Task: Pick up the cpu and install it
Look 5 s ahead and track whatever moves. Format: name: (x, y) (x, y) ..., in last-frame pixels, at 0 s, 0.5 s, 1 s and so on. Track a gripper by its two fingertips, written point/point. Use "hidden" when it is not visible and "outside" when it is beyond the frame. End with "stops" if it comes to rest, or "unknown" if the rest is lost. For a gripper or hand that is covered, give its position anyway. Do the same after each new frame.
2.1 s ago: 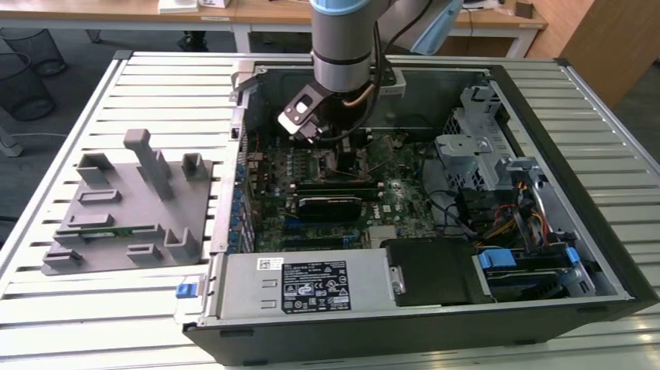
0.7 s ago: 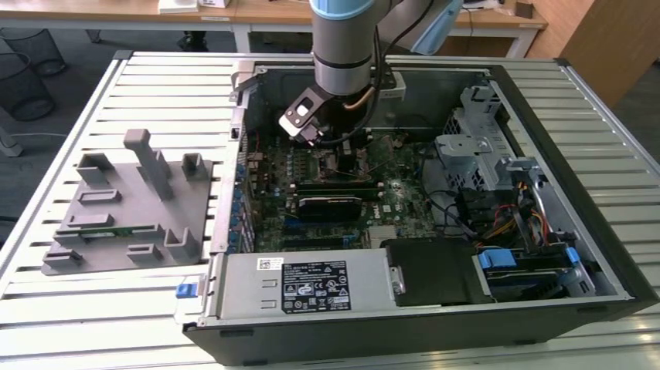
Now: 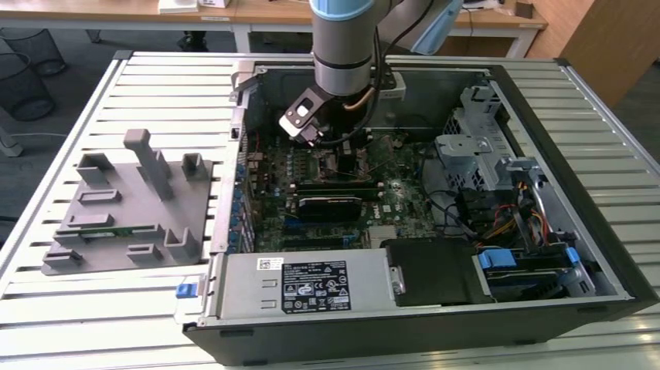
gripper: (341, 180)/(338, 161) (341, 180)/(338, 159) (342, 178)/(338, 157) (341, 174)/(339, 157) (341, 168)/(339, 159) (340, 161)/(339, 161) (339, 160)/(339, 159) (339, 158)/(339, 158) stops

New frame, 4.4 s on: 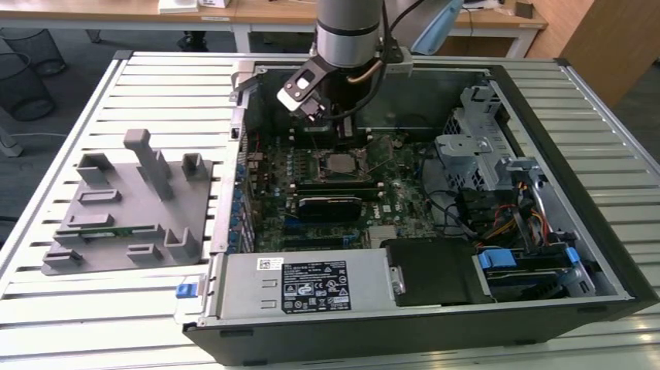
gripper: (339, 155)/(339, 155) (340, 154)/(339, 154) (340, 152)/(340, 151) (340, 146)/(340, 146) (341, 147)/(341, 147) (342, 149)/(342, 149) (348, 149)/(348, 149) (352, 149)/(352, 149) (353, 146)/(353, 146) (360, 146)/(360, 146) (364, 146)/(364, 146)

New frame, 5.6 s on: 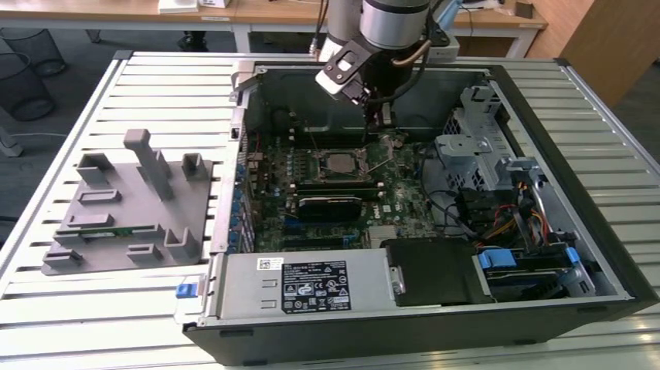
gripper: (369, 146)/(369, 146) (371, 147)/(371, 146) (374, 147)/(374, 147) (378, 148)/(378, 147) (381, 148)/(381, 147) (384, 148)/(384, 147) (388, 148)/(388, 147) (391, 146)/(391, 146) (394, 146)/(394, 145) (398, 145)/(398, 145) (401, 146)/(401, 146)

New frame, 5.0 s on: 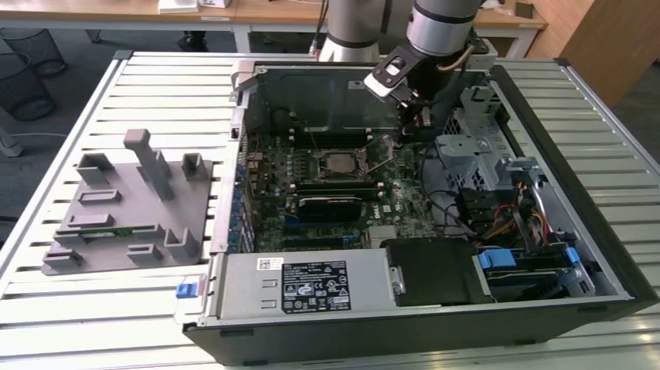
metal CPU socket load plate: (377, 154) (377, 154) (377, 154) (376, 152) (373, 152) (371, 151) (369, 150) (367, 149) stops
gripper: (401, 146)/(401, 146) (401, 149)/(401, 149) (398, 151)/(398, 151) (393, 151)/(393, 151) (388, 151)/(387, 151) (383, 152)/(383, 151) (380, 152)/(380, 152) (377, 153)/(377, 152) (375, 153)/(375, 153) stops

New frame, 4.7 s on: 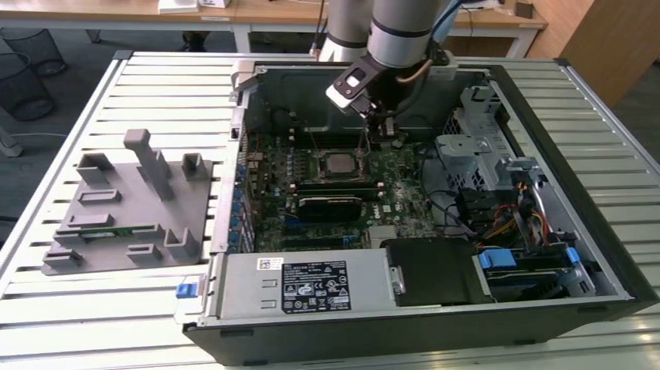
metal CPU socket load plate: (363, 149) (361, 149) (359, 149) (356, 150) (353, 151) (350, 152) (348, 154) (346, 155) (344, 157) stops
gripper: (371, 154)/(371, 154) (369, 154)/(369, 154) (367, 155)/(367, 155) (364, 156)/(364, 156) (356, 157)/(356, 157) (348, 158)/(348, 158) (341, 159)/(341, 159) (337, 160)/(337, 160) (332, 161)/(332, 160) (329, 162)/(329, 162) (329, 165)/(329, 164)

